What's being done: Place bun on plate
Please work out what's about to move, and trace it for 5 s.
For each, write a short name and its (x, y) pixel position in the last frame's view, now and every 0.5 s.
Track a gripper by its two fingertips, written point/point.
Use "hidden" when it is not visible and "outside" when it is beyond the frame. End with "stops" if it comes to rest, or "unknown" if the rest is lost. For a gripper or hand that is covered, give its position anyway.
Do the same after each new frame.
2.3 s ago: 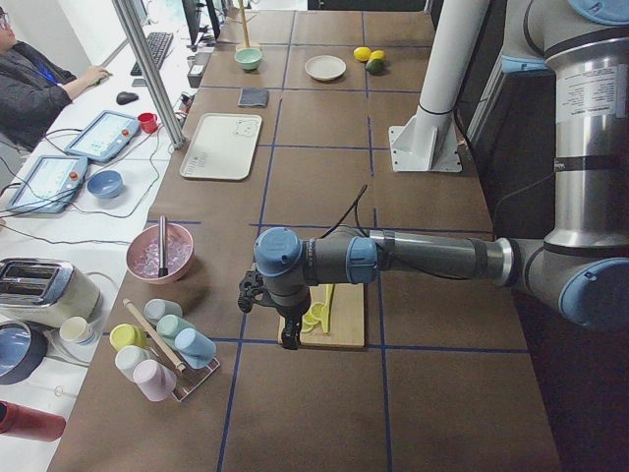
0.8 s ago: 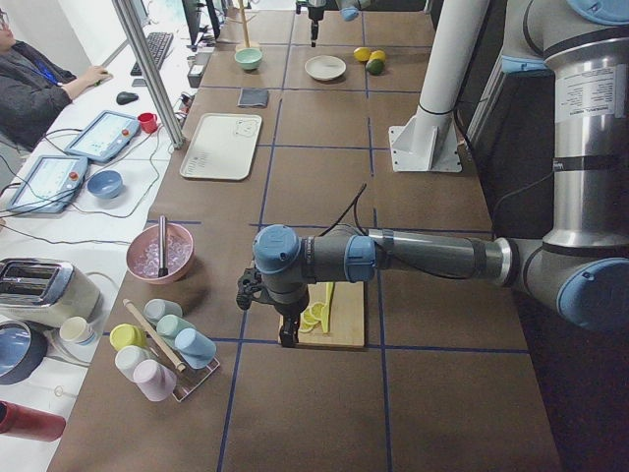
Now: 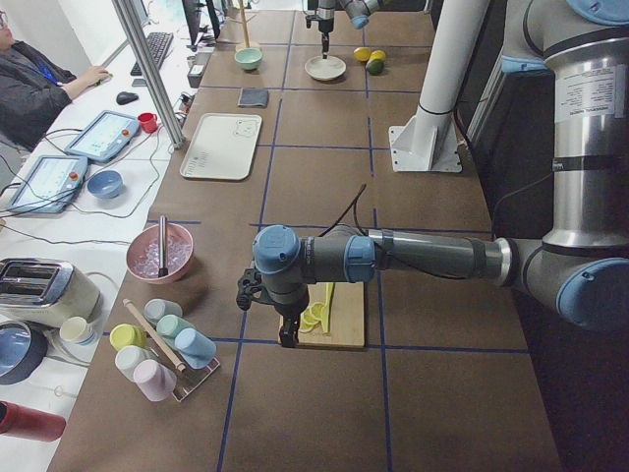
round cream plate: (325, 68) (321, 71) (317, 74) (313, 77) (305, 101) (308, 120) (313, 139) (314, 146) stops
robot's right gripper: (323, 56)/(322, 50) (323, 57)/(323, 55) (322, 57)/(322, 56) (311, 63)/(311, 63) (303, 88)/(303, 88) (310, 116)/(310, 116) (316, 128)/(316, 127) (310, 127)/(311, 123) (290, 95)/(294, 85) (290, 56)/(290, 45) (299, 18)/(296, 8)

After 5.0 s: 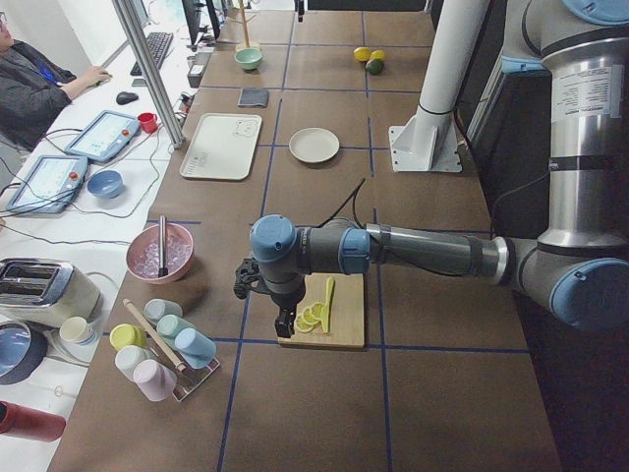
small white bun: hidden hidden hidden hidden hidden (316, 251) (316, 251) (313, 232) (310, 212) (310, 163) (314, 141)
robot's left gripper: (291, 332)/(299, 298) (284, 329)/(293, 295) (260, 315)/(276, 284) (268, 287)/(282, 260) (288, 265)/(294, 241) (304, 260)/(310, 237) (311, 259)/(314, 246) (312, 254)/(314, 245) (305, 219)/(307, 211) (305, 167)/(305, 160) (311, 142)/(311, 136)
robot's right gripper: (298, 20)/(295, 10) outside stops

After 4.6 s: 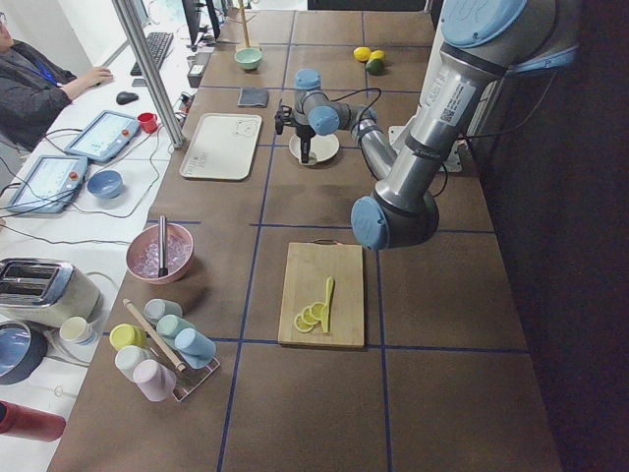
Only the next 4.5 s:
small white bun: (310, 157) (315, 140) (315, 141) (315, 145) hidden hidden hidden (314, 146) stops
robot's left gripper: (306, 163)/(306, 156) (311, 142)/(311, 136) (313, 151)/(313, 142) (311, 147)/(311, 131) (295, 176)/(301, 158) (264, 251)/(279, 228) (274, 327)/(285, 294) (289, 351)/(296, 316) (288, 360)/(296, 325) (288, 361)/(296, 325)

